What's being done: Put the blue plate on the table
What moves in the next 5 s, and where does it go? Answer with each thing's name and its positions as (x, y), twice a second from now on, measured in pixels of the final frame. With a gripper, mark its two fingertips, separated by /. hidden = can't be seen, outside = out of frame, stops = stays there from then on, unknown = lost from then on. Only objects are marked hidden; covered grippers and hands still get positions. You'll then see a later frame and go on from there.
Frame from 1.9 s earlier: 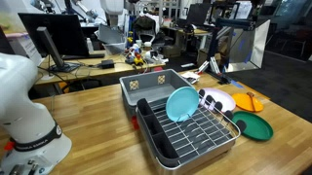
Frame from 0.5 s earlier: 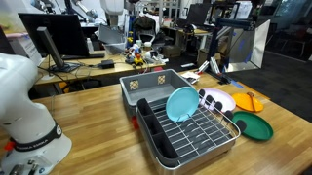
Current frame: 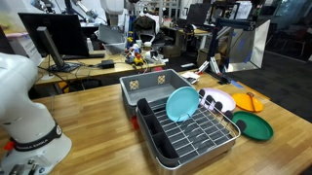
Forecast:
gripper: outside/(305, 40) (307, 37)/(295, 43) (269, 50)/(261, 60) (265, 54)/(257, 65) (260, 56)/(254, 69) (233, 61)/(232, 81) (213, 62)/(214, 83) (211, 62)/(212, 83) (205, 64)/(208, 87) (191, 70)/(194, 92) (184, 81)/(187, 102)

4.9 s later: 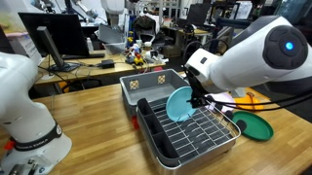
gripper: (184, 80)/(188, 101) (184, 77)/(187, 97) (186, 74)/(189, 94) (186, 75)/(189, 94) (186, 75)/(188, 94) (183, 74)/(185, 93) (184, 74)/(186, 92) (184, 79)/(185, 89) (185, 87)/(185, 88) stops

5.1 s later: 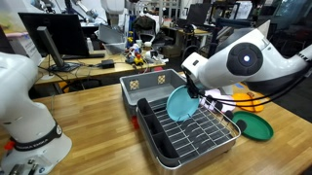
light blue plate: (183, 103) (183, 101) (185, 93) (187, 84) (197, 73) (210, 62) (217, 61) (226, 62) (236, 67) (242, 70) (243, 71)
gripper: (185, 86)/(186, 87) (186, 84)/(186, 85) (186, 76)/(186, 77) (190, 70)/(190, 71) (203, 57)/(203, 58) (225, 47)/(224, 48) (236, 46)/(235, 47) (238, 50)/(238, 51) (257, 61)/(256, 61) (261, 64)/(260, 65) (261, 66)/(260, 66)

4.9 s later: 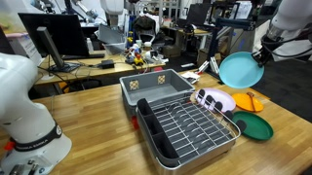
light blue plate: (242, 70) (249, 75) (256, 78) (264, 82) (273, 87) (286, 96) (295, 102) (295, 106) (294, 117) (294, 122) (293, 125)
gripper: (261, 65)/(260, 65) (270, 75)/(269, 75) (289, 85)/(288, 85) (289, 86)/(288, 86) (297, 90)/(295, 90) outside outside outside outside outside outside

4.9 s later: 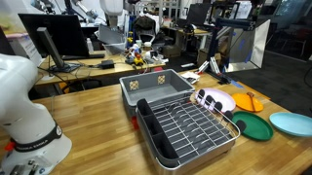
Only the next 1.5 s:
gripper: outside outside outside/(310, 127) outside/(310, 121)

